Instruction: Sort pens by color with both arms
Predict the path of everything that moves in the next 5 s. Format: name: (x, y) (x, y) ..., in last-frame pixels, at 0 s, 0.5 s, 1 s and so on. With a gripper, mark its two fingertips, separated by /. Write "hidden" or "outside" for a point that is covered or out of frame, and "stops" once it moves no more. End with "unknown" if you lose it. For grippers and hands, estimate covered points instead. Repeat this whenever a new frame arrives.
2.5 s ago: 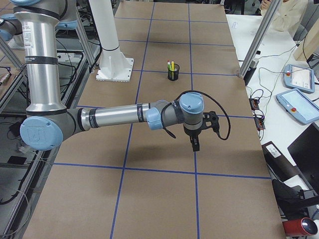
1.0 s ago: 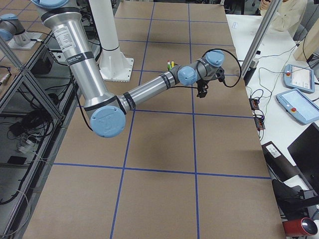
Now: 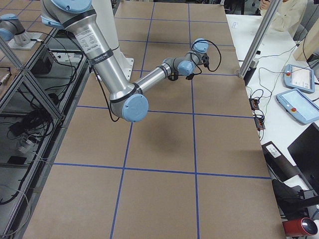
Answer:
robot's right gripper: (184, 67)/(187, 78) (184, 63)/(185, 74) (179, 63)/(179, 74) (175, 64)/(175, 74) (173, 66)/(174, 73) stops

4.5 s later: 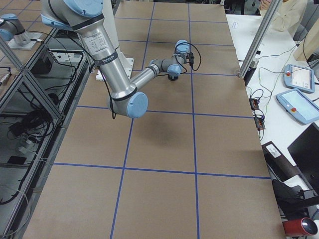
robot's right gripper: (175, 67)/(175, 71) (175, 66)/(175, 72) (175, 64)/(176, 71) (176, 64)/(176, 70) (176, 66)/(176, 70) (176, 67)/(176, 70) (176, 67)/(176, 70) (176, 68)/(176, 70) (178, 65)/(178, 67) (178, 56)/(178, 58) (183, 53)/(183, 56)

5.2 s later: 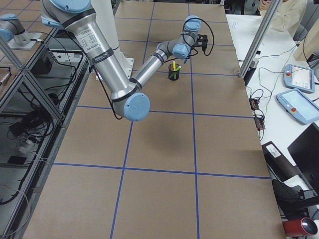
blue marker: (186, 58) (196, 64) (199, 68) (199, 69) (198, 72) (194, 77) (190, 82) (189, 80) stops
robot's left gripper: outside outside outside outside outside outside outside outside outside outside (190, 5)/(193, 6)
robot's right gripper: (187, 55)/(187, 57) (195, 61)/(195, 63) (197, 65)/(197, 67) (196, 66)/(196, 68) (199, 66)/(198, 68) (198, 68)/(198, 70) (197, 67)/(197, 71) (193, 66)/(193, 72) (193, 68)/(193, 78) (195, 72)/(196, 85) (197, 76)/(198, 88)

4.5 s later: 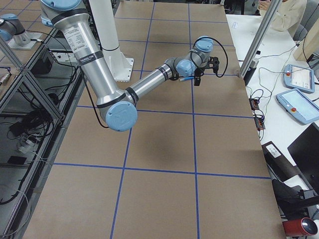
robot's left gripper: outside (190, 5)/(193, 7) (186, 18)/(191, 19) (184, 28)/(189, 29) (184, 39)/(191, 43) (179, 45)/(187, 50) (174, 50)/(184, 56) (173, 56)/(182, 63) (173, 58)/(181, 65) (172, 61)/(180, 68) (170, 65)/(177, 70)
robot's right gripper: (195, 72)/(196, 85) (197, 76)/(198, 88) (201, 82)/(202, 94) (204, 86)/(205, 98) (205, 88)/(206, 100) (204, 91)/(205, 103) stops

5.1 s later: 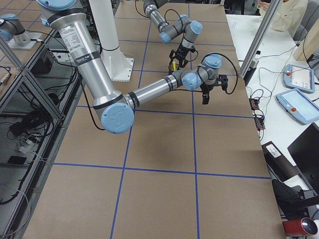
white marker with red cap: (172, 71) (172, 71) (172, 71) (172, 71) (171, 70) (173, 66) (176, 61) (178, 56) (191, 54) (195, 57) (196, 62)
robot's left gripper: (170, 65)/(177, 71) (168, 67)/(173, 72) (168, 68)/(172, 72) (169, 69)/(171, 71) (167, 68)/(169, 69) (164, 64)/(166, 65) (166, 60)/(167, 61) (175, 53)/(177, 54) (187, 51)/(188, 52) (191, 55)/(193, 56) (190, 61)/(191, 62)

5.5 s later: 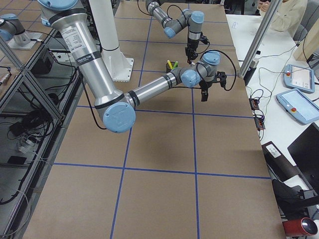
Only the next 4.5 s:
white marker with red cap: (195, 65) (190, 69) (186, 73) (183, 76) stops
robot's left gripper: (188, 63)/(190, 64) (187, 63)/(189, 65) (189, 56)/(192, 59) (191, 44)/(193, 46) (193, 37)/(194, 40) (196, 32)/(195, 34) (198, 24)/(196, 26) (197, 23)/(195, 25) (195, 22)/(193, 24) (195, 23)/(192, 25)
robot's right gripper: (202, 89)/(203, 101) (202, 88)/(203, 100) (204, 79)/(204, 90) (201, 66)/(197, 76) (196, 59)/(189, 66) (188, 58)/(180, 63) (182, 55)/(174, 57) (181, 58)/(173, 59) (182, 59)/(175, 60) (183, 62)/(176, 63)

